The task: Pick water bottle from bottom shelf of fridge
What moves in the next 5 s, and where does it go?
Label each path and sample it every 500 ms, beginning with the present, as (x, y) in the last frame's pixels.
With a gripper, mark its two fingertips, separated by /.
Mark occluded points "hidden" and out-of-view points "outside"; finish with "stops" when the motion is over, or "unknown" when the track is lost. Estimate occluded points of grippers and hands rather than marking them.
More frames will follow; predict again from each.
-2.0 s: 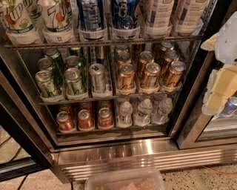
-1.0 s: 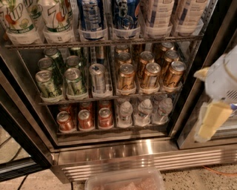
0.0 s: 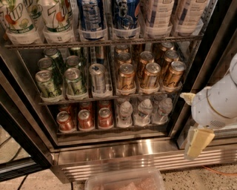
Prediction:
robot gripper: (180, 95)/(189, 158) (177, 103)/(180, 164) (176, 118)/(167, 176) (177, 117)/(160, 167) (178, 115)/(152, 158) (178, 116)/(149, 155) (177, 116)/(148, 154) (172, 116)/(142, 154) (167, 116)/(138, 154) (165, 116)/(137, 152) (166, 115)/(140, 146)

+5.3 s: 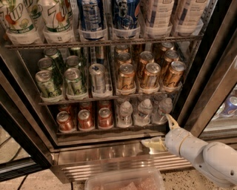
robot gripper: (167, 114)/(141, 142) (168, 114)/(145, 137) (163, 115)/(145, 134) (161, 112)/(142, 131) (158, 110)/(139, 128) (155, 109)/(137, 126) (155, 108)/(137, 124) (156, 107)/(138, 123) (154, 106)/(136, 121) (153, 106)/(135, 119) (152, 107)/(135, 118)

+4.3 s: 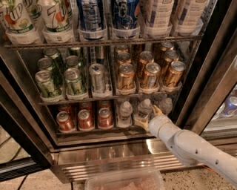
clear plastic water bottle: (144, 112) (144, 112) (143, 112) (143, 113) (143, 113) (146, 113) (148, 113) (150, 113) (150, 117) (150, 122) (146, 133)
robot gripper: (153, 106)/(134, 119) (152, 106)/(135, 119) (151, 107)/(136, 118) (150, 107)/(136, 117) (151, 108)/(136, 118) (154, 108)/(139, 117) (157, 108)/(141, 116) (159, 107)/(143, 117) (159, 109)/(144, 122) (158, 113)/(145, 129) (152, 120)/(143, 141)

